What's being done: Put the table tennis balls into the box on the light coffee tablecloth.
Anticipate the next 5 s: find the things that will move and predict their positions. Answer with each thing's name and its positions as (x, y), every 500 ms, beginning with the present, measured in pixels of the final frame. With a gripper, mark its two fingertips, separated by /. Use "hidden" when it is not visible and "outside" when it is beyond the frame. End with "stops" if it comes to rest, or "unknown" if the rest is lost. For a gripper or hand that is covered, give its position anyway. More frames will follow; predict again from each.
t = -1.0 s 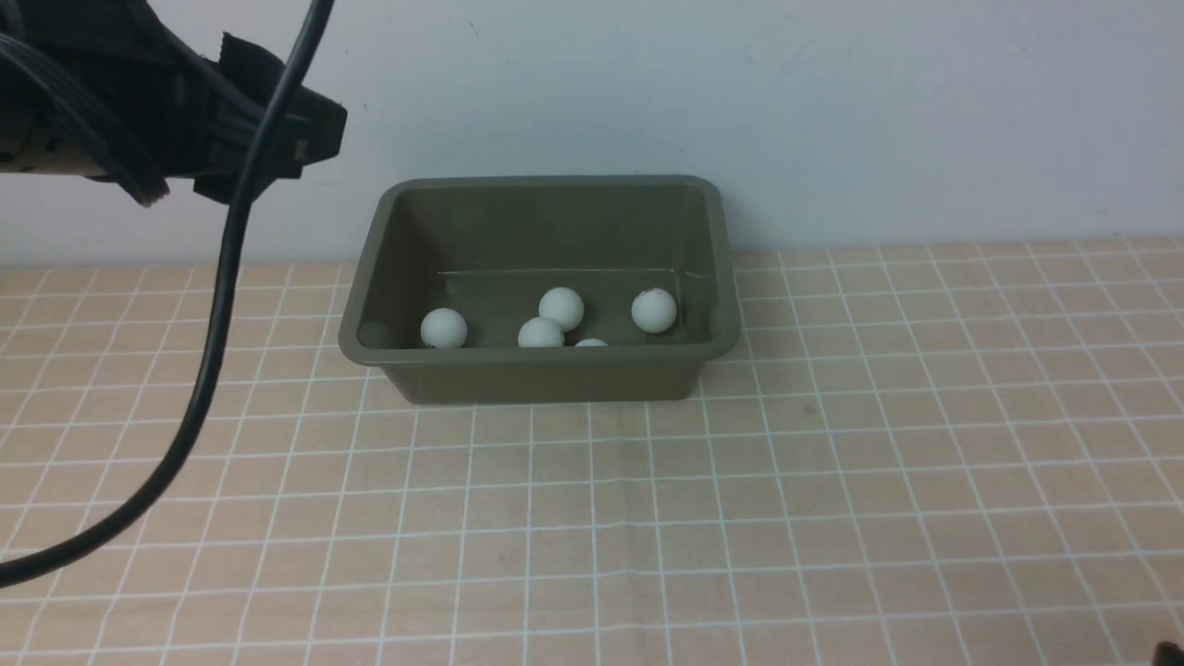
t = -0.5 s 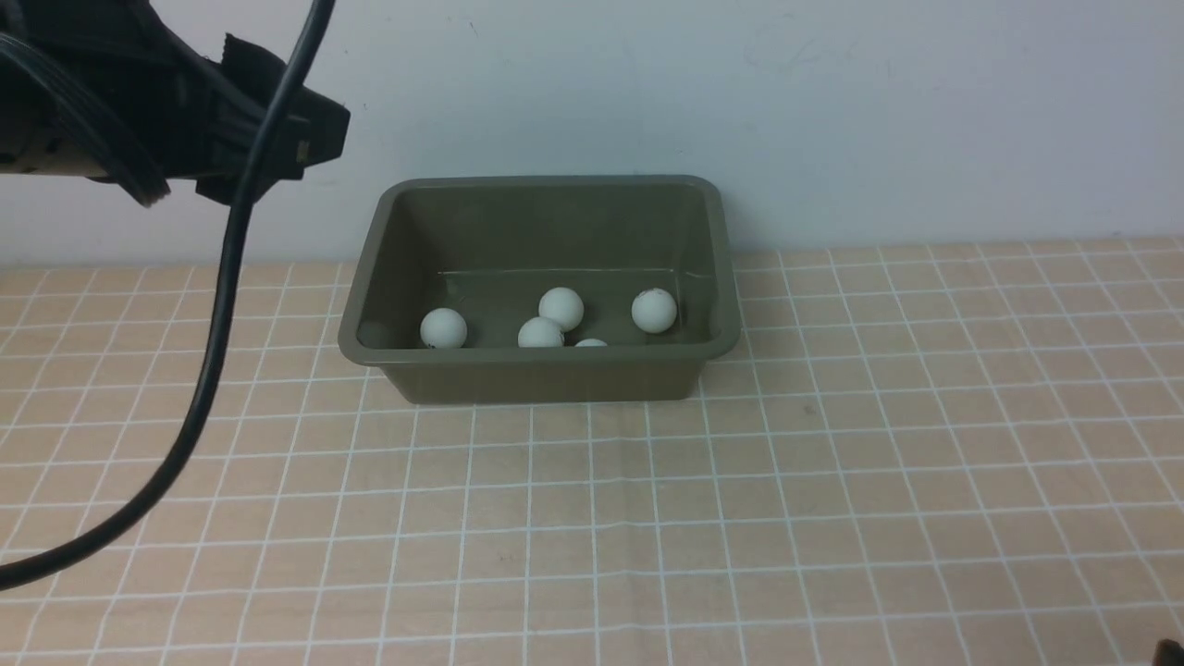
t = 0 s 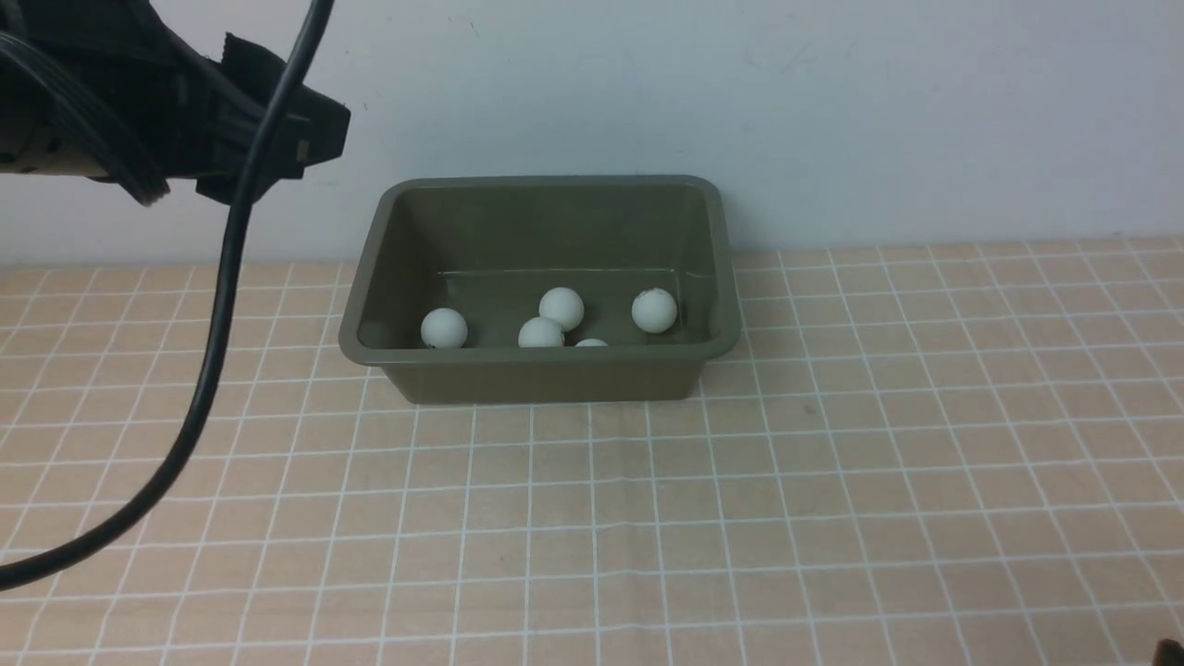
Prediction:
robot's left gripper: (259, 100)/(333, 126) outside/(33, 74) outside/(11, 476) outside/(22, 582) outside/(72, 658) outside stops

